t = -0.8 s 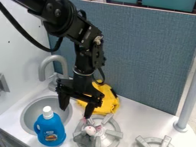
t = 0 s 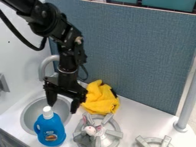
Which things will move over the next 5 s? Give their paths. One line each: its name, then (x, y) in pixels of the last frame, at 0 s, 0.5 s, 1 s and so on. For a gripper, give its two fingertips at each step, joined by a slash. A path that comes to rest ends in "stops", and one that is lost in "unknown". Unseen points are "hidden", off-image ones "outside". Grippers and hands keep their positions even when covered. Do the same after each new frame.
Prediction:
blue detergent bottle: (50, 128) (50, 128) (50, 128) (49, 128) (53, 117) (82, 109) (119, 111) (138, 117) (146, 118) stops
black robot gripper: (51, 106)/(73, 113) (45, 105)/(67, 111) (39, 107)/(60, 114) (39, 110)/(52, 115) (44, 100)/(55, 103) (72, 91)/(83, 95) (110, 93)/(121, 98) (133, 100)/(144, 105) (145, 101)/(155, 106) (146, 101)/(157, 106) (143, 104)/(157, 110)

